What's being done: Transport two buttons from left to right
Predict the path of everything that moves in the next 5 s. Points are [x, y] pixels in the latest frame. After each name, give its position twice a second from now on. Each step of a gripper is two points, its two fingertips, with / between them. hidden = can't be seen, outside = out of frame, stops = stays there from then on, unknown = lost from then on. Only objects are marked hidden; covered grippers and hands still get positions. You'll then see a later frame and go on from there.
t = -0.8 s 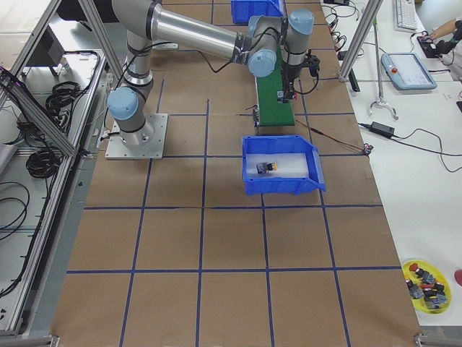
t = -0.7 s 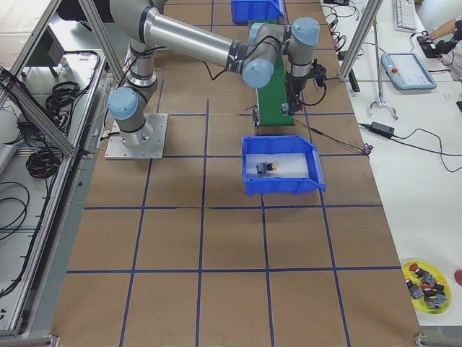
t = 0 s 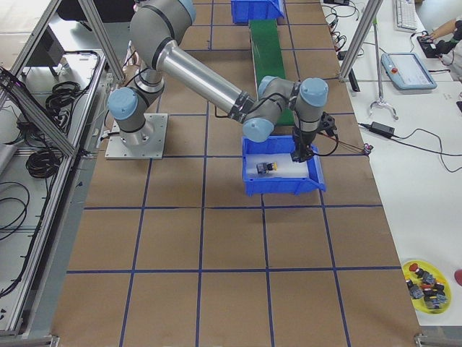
red-capped push button: [301, 155] [298, 161] [294, 166] stops
robot's right gripper: [298, 153]/[302, 161] [294, 163]/[297, 171] [290, 165]/[293, 173] [290, 159]/[296, 174] [297, 136]/[303, 155] [288, 81]/[295, 99] [266, 44]/[266, 61] [246, 45]/[243, 60] stops

